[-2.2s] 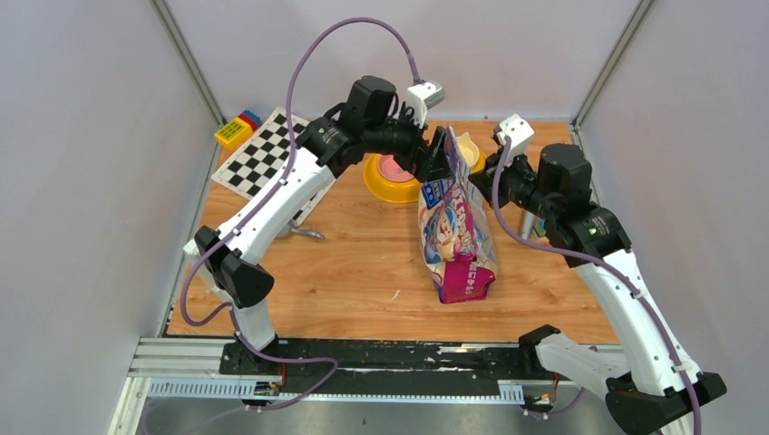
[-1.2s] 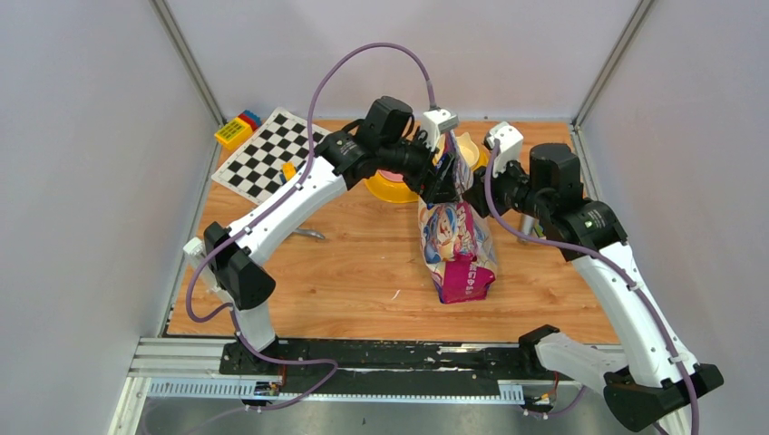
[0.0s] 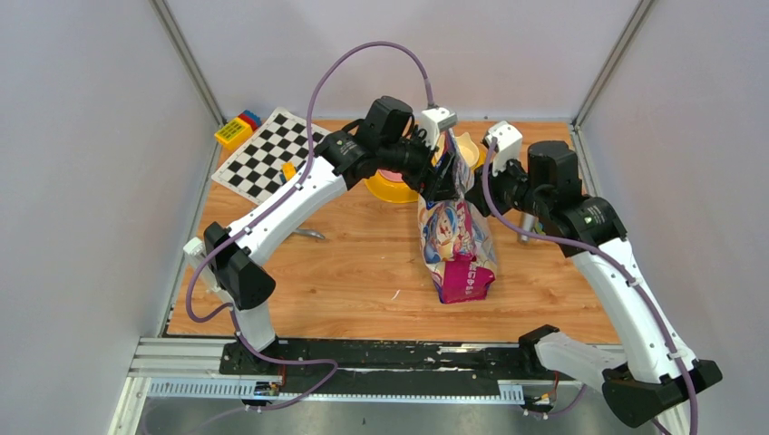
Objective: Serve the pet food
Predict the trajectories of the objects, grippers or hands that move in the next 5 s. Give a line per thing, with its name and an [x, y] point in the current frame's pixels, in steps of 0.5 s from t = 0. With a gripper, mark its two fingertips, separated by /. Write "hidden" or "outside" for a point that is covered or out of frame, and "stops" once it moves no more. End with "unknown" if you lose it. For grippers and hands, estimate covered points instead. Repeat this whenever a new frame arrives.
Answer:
robot's left gripper: [439, 179]/[459, 198] [436, 175]/[458, 193] [442, 175]/[465, 191] [445, 174]/[469, 188] [449, 174]/[470, 187] [458, 181]/[465, 185] [457, 181]/[468, 187] [443, 176]/[465, 189] [446, 177]/[464, 191] [446, 179]/[463, 192] [447, 187]/[458, 195]
robot's right gripper: [467, 195]/[477, 188] [470, 192]/[472, 191] [469, 194]/[470, 193] [468, 194]/[468, 194] [466, 194]/[467, 193] [469, 195]/[470, 194] [465, 196]/[466, 195] stops

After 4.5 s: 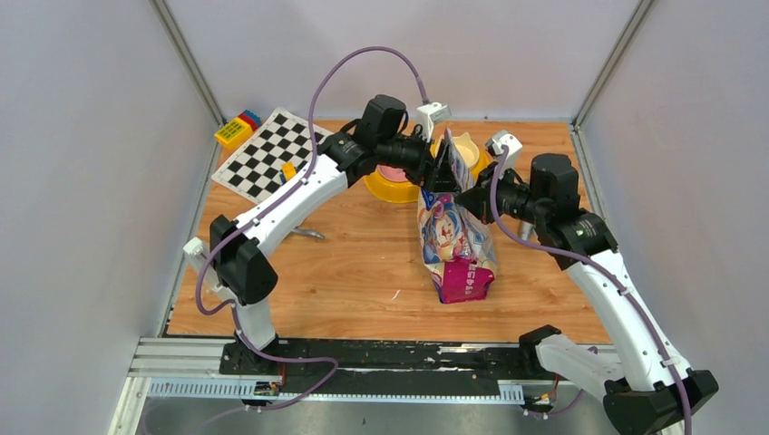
robot's right gripper: [457, 197]/[458, 197] [461, 193]/[462, 193] [461, 194]/[462, 193] [460, 195]/[461, 195] [460, 195]/[461, 195] [461, 195]/[461, 195] [461, 195]/[462, 195] [461, 196]/[462, 195] [462, 194]/[466, 192] [461, 193]/[462, 193] [479, 186]/[480, 185]

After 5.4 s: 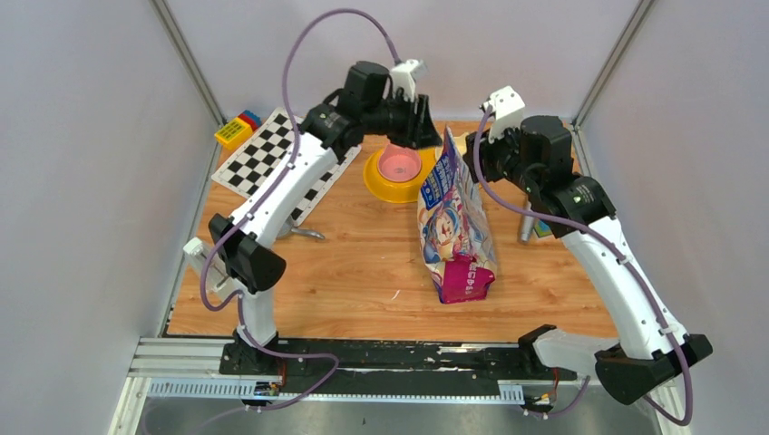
robot's left gripper: [430, 139]/[441, 143] [426, 131]/[440, 132] [431, 132]/[445, 132] [439, 134]/[450, 134] [446, 133]/[450, 133] stops
robot's right gripper: [466, 156]/[488, 146] [470, 134]/[485, 132] [450, 150]/[462, 148] [449, 150]/[461, 148] [449, 151]/[462, 148] [450, 152]/[462, 150] [450, 152]/[463, 150] [450, 152]/[463, 149] [449, 141]/[464, 140] [456, 144]/[465, 147] [450, 142]/[458, 145]

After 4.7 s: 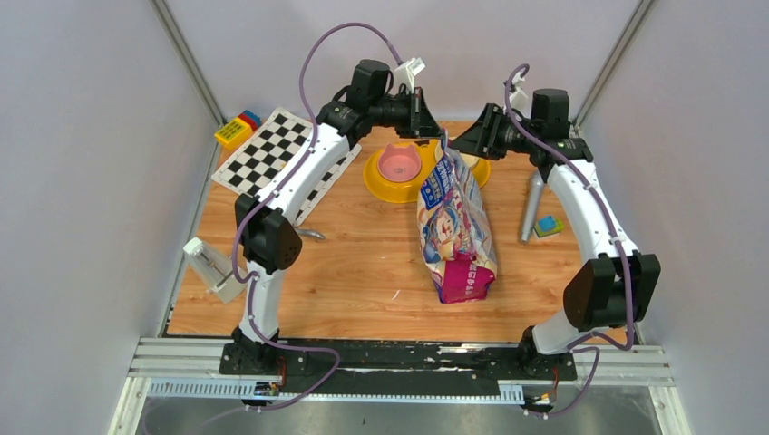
robot's right gripper: [452, 144]/[461, 147] [450, 141]/[456, 145] [448, 142]/[453, 145] [447, 143]/[448, 143] [445, 143]/[445, 144] [448, 133]/[449, 133] [447, 132]/[449, 132] [445, 137]/[450, 137] [443, 144]/[448, 144] stops

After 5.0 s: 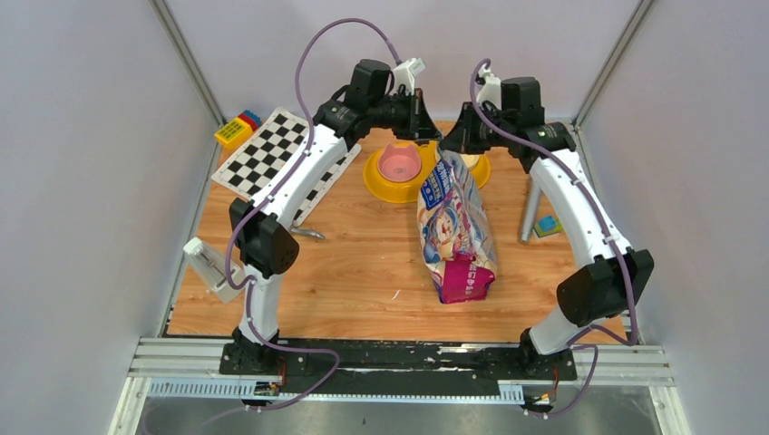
robot's left gripper: [443, 138]/[443, 138] [440, 136]/[440, 136] [440, 140]/[440, 140] [439, 140]/[455, 141] [443, 137]/[460, 139] [439, 139]/[456, 139] [444, 139]/[451, 140] stops
robot's right gripper: [443, 144]/[444, 144] [446, 139]/[447, 139] [462, 123]/[463, 123] [465, 121]/[466, 121] [492, 122]/[493, 121] [490, 132]/[491, 132] [481, 134]/[485, 133] [456, 144]/[463, 143] [456, 143]/[463, 143] [453, 144]/[462, 143] [449, 146]/[458, 145]

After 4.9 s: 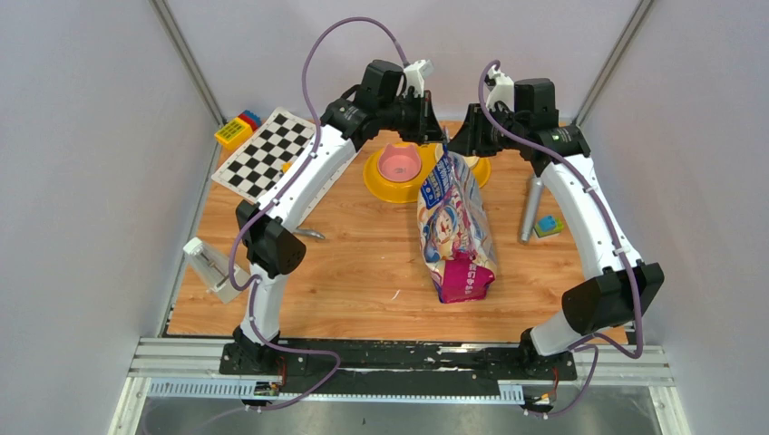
robot's right gripper: [450, 146]/[458, 145] [455, 144]/[461, 145] [448, 146]/[453, 148] [446, 148]/[449, 149] [443, 147]/[443, 148] [445, 146]/[446, 145] [467, 125]/[468, 125] [441, 136]/[450, 132] [441, 146]/[449, 144] [438, 152]/[445, 150] [442, 149]/[443, 149]

